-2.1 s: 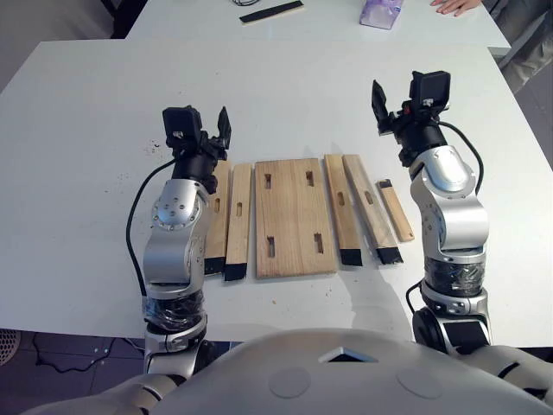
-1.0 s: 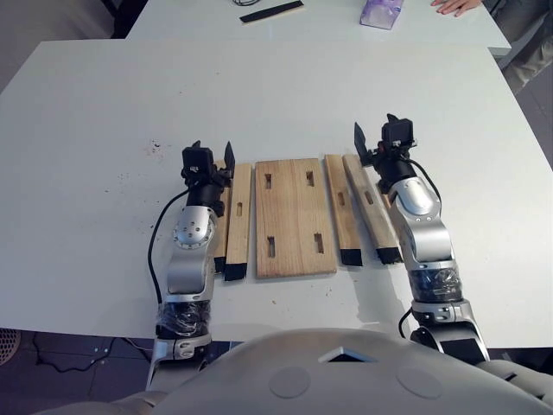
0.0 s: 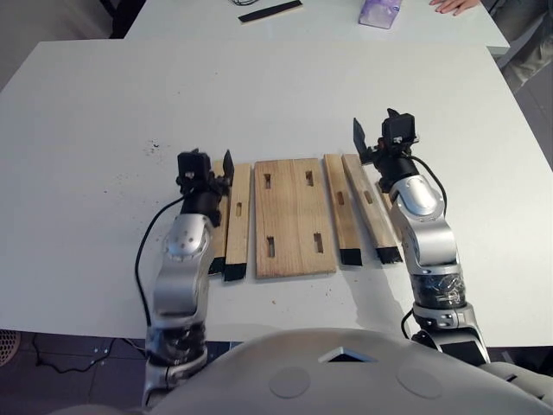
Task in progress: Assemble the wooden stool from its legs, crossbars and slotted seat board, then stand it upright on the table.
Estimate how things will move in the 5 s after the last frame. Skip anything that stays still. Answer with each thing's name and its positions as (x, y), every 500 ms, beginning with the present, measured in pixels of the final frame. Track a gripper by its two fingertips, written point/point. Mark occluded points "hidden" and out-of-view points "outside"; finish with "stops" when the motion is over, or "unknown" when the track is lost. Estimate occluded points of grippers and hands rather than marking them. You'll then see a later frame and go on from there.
short wooden crossbar with black tape: hidden (196, 220) (196, 220) (196, 220) (196, 220) (190, 219) (182, 178) (239, 38) (331, 61) (349, 108) (350, 131)
left gripper: (196, 148)/(228, 149) (177, 212)/(207, 214) (177, 211)/(208, 216) (184, 206)/(216, 212) (170, 214)/(199, 220) (175, 223)/(198, 228) (171, 189)/(189, 193) (218, 73)/(237, 85) (294, 98)/(309, 120) (313, 132)/(325, 155) (314, 146)/(326, 172)
right gripper: (354, 117)/(388, 108) (363, 139)/(397, 132) (364, 136)/(399, 129) (362, 137)/(397, 130) (362, 143)/(396, 136) (361, 144)/(395, 137) (362, 131)/(394, 123) (363, 88)/(382, 68) (361, 128)/(349, 85) (327, 150)/(320, 111) (326, 162)/(322, 137)

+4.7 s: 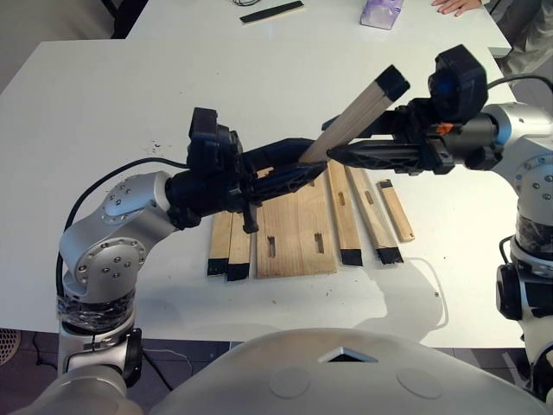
short wooden crossbar with black tape: (353, 119) (348, 139) (378, 150) (383, 174) (374, 181) (363, 183) (352, 185) (353, 179) (353, 173) (345, 177) (345, 177)
slotted wooden leg with black tip: (372, 208) (372, 208) (372, 208) (372, 208) (373, 209) (375, 209) (377, 210) (378, 206) (377, 201) (376, 195) (376, 195)
left gripper: (316, 141)/(327, 163) (313, 149)/(325, 177) (290, 156)/(307, 184) (287, 166)/(303, 194) (288, 172)/(304, 199) (290, 175)/(305, 204) (292, 179)/(307, 208) (292, 180)/(306, 208) (291, 182)/(305, 210) (288, 188)/(302, 216) (276, 186)/(296, 209)
right gripper: (327, 153)/(322, 126) (326, 168)/(322, 144) (367, 165)/(365, 146) (376, 186)/(374, 170) (369, 192)/(368, 177) (360, 194)/(362, 179) (352, 196)/(356, 180) (353, 190)/(358, 175) (358, 178)/(365, 163) (378, 153)/(389, 132) (373, 222)/(386, 209)

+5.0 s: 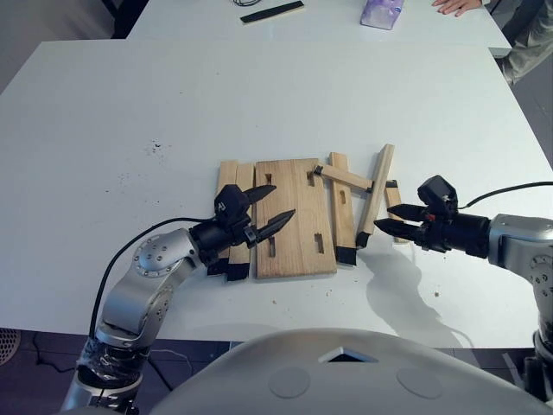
short wooden crossbar with black tape: (345, 177) (345, 177) (345, 177) (340, 172) (332, 163) (319, 140) (376, 103) (448, 72) (445, 91) (416, 94) (368, 111)
slotted wooden leg with black tip: (376, 195) (376, 195) (376, 195) (371, 189) (364, 178) (352, 154) (319, 122) (287, 96) (262, 132) (240, 134) (239, 127)
left gripper: (276, 186)/(296, 209) (281, 180)/(301, 203) (281, 185)/(301, 208) (282, 184)/(302, 206) (282, 179)/(303, 201) (272, 168)/(295, 188) (260, 121)/(271, 144) (252, 71)/(249, 100) (284, 41)/(256, 96) (261, 17)/(231, 55) (251, 29)/(253, 30)
right gripper: (373, 222)/(386, 209) (358, 215)/(372, 209) (357, 218)/(378, 213) (359, 212)/(380, 208) (363, 201)/(377, 198) (364, 175)/(374, 174) (377, 175)/(386, 173) (394, 188)/(401, 184) (391, 199)/(398, 194) (368, 198)/(378, 192) (361, 148)/(373, 130)

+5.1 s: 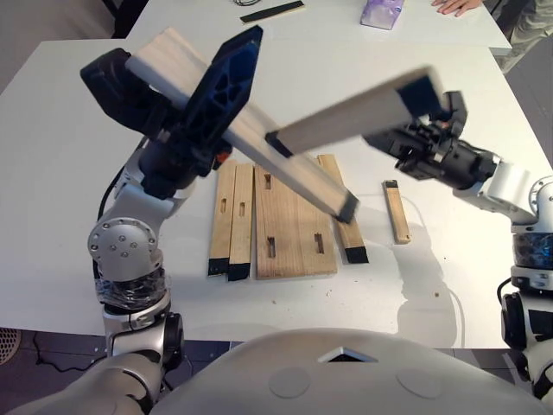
short wooden crossbar with black tape: (357, 115) (305, 125) (289, 167) (296, 199) (302, 209) (302, 215) (306, 225) (302, 227) (308, 208) (307, 203) (304, 197)
slotted wooden seat board: (293, 218) (293, 218) (293, 218) (293, 218) (294, 217) (288, 221) (292, 219) (291, 211) (296, 198) (297, 197) (298, 192)
slotted wooden leg with black tip: (240, 125) (214, 130) (215, 163) (234, 196) (241, 207) (244, 212) (249, 220) (243, 228) (253, 202) (251, 193) (251, 185)
left gripper: (251, 33)/(260, 26) (232, 51)/(246, 56) (243, 99)/(260, 114) (261, 143)/(277, 159) (266, 156)/(283, 175) (273, 165)/(288, 186) (278, 177)/(294, 202) (271, 185)/(287, 212) (283, 162)/(297, 189) (283, 156)/(294, 182) (282, 155)/(291, 178)
right gripper: (361, 136)/(373, 114) (353, 175)/(362, 164) (360, 182)/(372, 171) (364, 180)/(378, 168) (365, 180)/(379, 168) (374, 178)/(388, 166) (366, 178)/(381, 167) (372, 172)/(387, 162) (368, 168)/(383, 157) (365, 168)/(380, 158) (361, 167)/(377, 157)

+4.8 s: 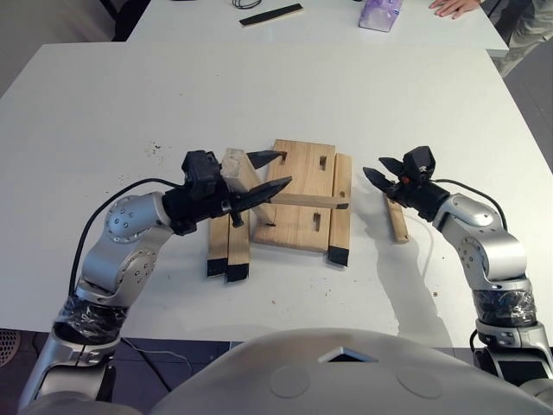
short wooden crossbar with black tape: (306, 201) (300, 192) (294, 184) (294, 181) (297, 183) (300, 184) (296, 171) (338, 135) (361, 136) (362, 135) (346, 74)
slotted wooden seat board: (298, 195) (297, 188) (296, 180) stops
slotted wooden leg with black tip: (251, 188) (251, 180) (251, 171) (254, 169) (259, 171) (261, 172) (261, 175) (262, 170) (257, 171) stops
left gripper: (283, 153)/(292, 177) (280, 159)/(290, 180) (276, 165)/(288, 183) (276, 175)/(287, 193) (277, 187)/(287, 205) (278, 189)/(289, 207) (279, 192)/(290, 211) (283, 179)/(294, 198) (268, 183)/(281, 203) (252, 189)/(266, 208) (221, 151)/(239, 168)
right gripper: (363, 168)/(378, 158) (358, 167)/(374, 156) (354, 166)/(369, 153) (327, 177)/(336, 158) (293, 196)/(291, 169) (286, 200)/(280, 178) (275, 180)/(274, 170) (331, 122)/(335, 114) (356, 118)/(363, 110) (357, 116)/(365, 107) (354, 45)/(367, 41)

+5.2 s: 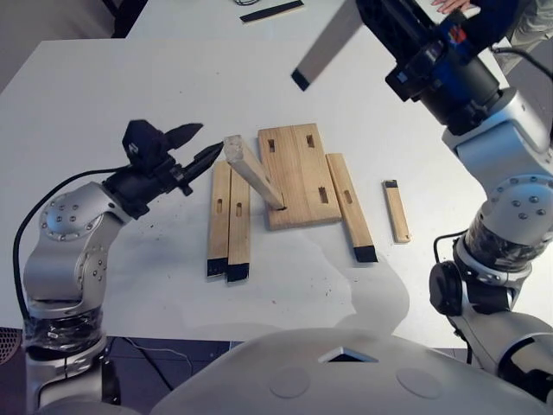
short wooden crossbar with black tape: (337, 36) hidden hidden hidden hidden hidden hidden hidden hidden (194, 188) (207, 188)
left gripper: (203, 124)/(224, 142) outside outside outside outside outside outside outside outside (182, 163)/(191, 171) (194, 163)/(203, 171)
right gripper: (355, 0)/(370, 0) outside outside outside outside outside outside outside outside (467, 59)/(474, 64) (445, 73)/(456, 79)

